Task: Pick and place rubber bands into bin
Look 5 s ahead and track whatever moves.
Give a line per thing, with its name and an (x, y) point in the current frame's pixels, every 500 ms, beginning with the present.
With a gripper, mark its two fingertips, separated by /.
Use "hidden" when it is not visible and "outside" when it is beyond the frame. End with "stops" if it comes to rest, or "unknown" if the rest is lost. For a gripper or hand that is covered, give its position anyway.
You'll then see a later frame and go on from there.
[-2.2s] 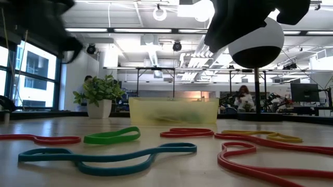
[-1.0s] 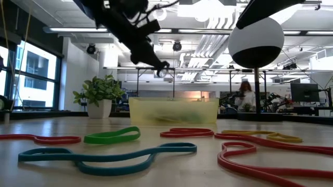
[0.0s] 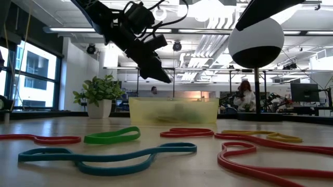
green rubber band: (113, 136) (113, 136) (113, 136) (113, 136) (113, 136) (113, 136) (113, 136) (113, 136) (111, 137) (137, 114) (159, 78)
robot's left gripper: (168, 73)/(170, 76) (167, 65)/(166, 66) (132, 63)/(124, 61) (120, 39)/(103, 37) (130, 90)/(117, 92) (137, 103)/(125, 106) (140, 111)/(127, 114) (136, 126)/(122, 128) (130, 126)/(128, 127) (148, 92)/(148, 92) (168, 57)/(168, 57)

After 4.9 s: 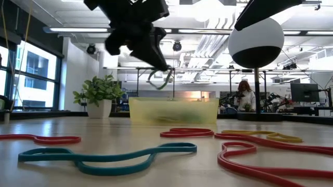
green rubber band: (160, 78) (158, 76) (160, 87) hidden hidden hidden hidden hidden hidden hidden hidden
robot's left gripper: (166, 62)/(166, 62) (161, 65)/(161, 65) (163, 73)/(163, 73) (165, 81)/(165, 82) (167, 78)/(167, 81) (158, 71)/(155, 72) (119, 68)/(108, 65) (84, 36)/(65, 38) (51, 22)/(34, 27) stops
robot's right gripper: (237, 28)/(236, 25) (237, 27)/(236, 25) (236, 27)/(236, 25) (237, 28)/(237, 26) (237, 28)/(237, 26) (237, 28)/(237, 26) (239, 46)/(237, 43) (207, 61)/(203, 60) (204, 133)/(200, 128) (196, 140)/(195, 137) (200, 145)/(199, 144)

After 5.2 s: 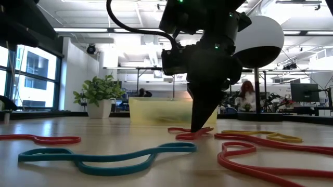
red rubber band: (190, 133) (195, 131) (194, 127) (190, 104) (185, 76) (185, 65) (187, 83) (186, 101) (186, 105) hidden hidden
robot's left gripper: (53, 21)/(37, 27) (55, 20)/(40, 25) (56, 20)/(41, 25) (56, 19)/(41, 25) (57, 18)/(42, 24) (59, 15)/(46, 20) (60, 14)/(47, 19) (60, 14)/(47, 19) (61, 14)/(48, 19) (44, 27)/(24, 31) (52, 35)/(33, 39)
robot's right gripper: (199, 145)/(199, 145) (199, 131)/(199, 131) (193, 111)/(193, 111) (190, 93)/(190, 93) (185, 49)/(185, 49) (182, 43)/(182, 43) (186, 65)/(186, 65) (188, 91)/(188, 91) (187, 95)/(188, 94) (180, 92)/(183, 92) (177, 86)/(175, 86)

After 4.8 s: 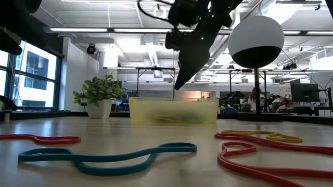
yellow rubber band: (264, 136) (264, 136) (264, 136) (264, 136) (264, 136) (263, 134) (262, 133) (261, 133) (259, 134) (257, 135) (257, 134)
robot's left gripper: (43, 30)/(21, 34) (67, 41)/(52, 46) (88, 46)/(76, 51) (89, 45)/(78, 50) (91, 43)/(80, 48) (91, 42)/(81, 47) (93, 40)/(84, 46) stops
robot's right gripper: (175, 88)/(176, 88) (191, 79)/(187, 79) (234, 65)/(228, 64) (276, 63)/(264, 64) (291, 110)/(278, 104) (298, 142)/(286, 135) (317, 171)/(301, 164) (321, 174)/(303, 168) (301, 168)/(299, 167) (286, 140)/(286, 140) (274, 128)/(274, 128)

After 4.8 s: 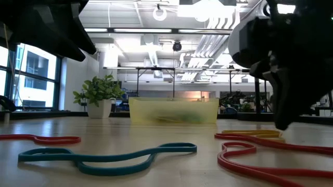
yellow rubber band: (255, 135) (258, 131) (259, 135) (256, 134) (251, 131) (248, 124) (235, 103) (208, 79) (192, 66) (190, 77) (185, 96)
robot's right gripper: (277, 129)/(277, 129) (288, 139)/(279, 136) (292, 140)/(272, 137) (283, 150)/(275, 149) (277, 149)/(277, 149) (255, 115)/(255, 115) (231, 78)/(231, 78) (211, 52)/(211, 52) (187, 46)/(187, 46) (187, 59)/(187, 59) (186, 81)/(186, 81)

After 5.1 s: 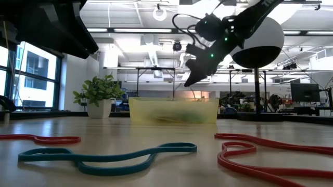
red rubber band: (37, 139) (37, 139) (37, 139) (37, 139) (37, 139) (37, 139) (37, 139) (37, 139) (37, 139) (41, 136) (65, 122)
robot's left gripper: (96, 38)/(88, 42) (96, 38)/(88, 43) (72, 51)/(51, 55) (47, 73)/(19, 70) (49, 105)/(20, 104) (43, 113)/(8, 114) (39, 123)/(5, 126) (25, 127)/outside (6, 130)/(5, 130) (26, 126)/(25, 126) (77, 105)/(77, 105)
robot's right gripper: (185, 85)/(185, 85) (182, 89)/(185, 91) (176, 85)/(177, 88) (175, 81)/(172, 83) (195, 87)/(186, 86) (213, 81)/(204, 78) (225, 77)/(218, 74) (234, 77)/(226, 73) (233, 77)/(226, 73) (230, 75)/(224, 71) (229, 74)/(224, 70)

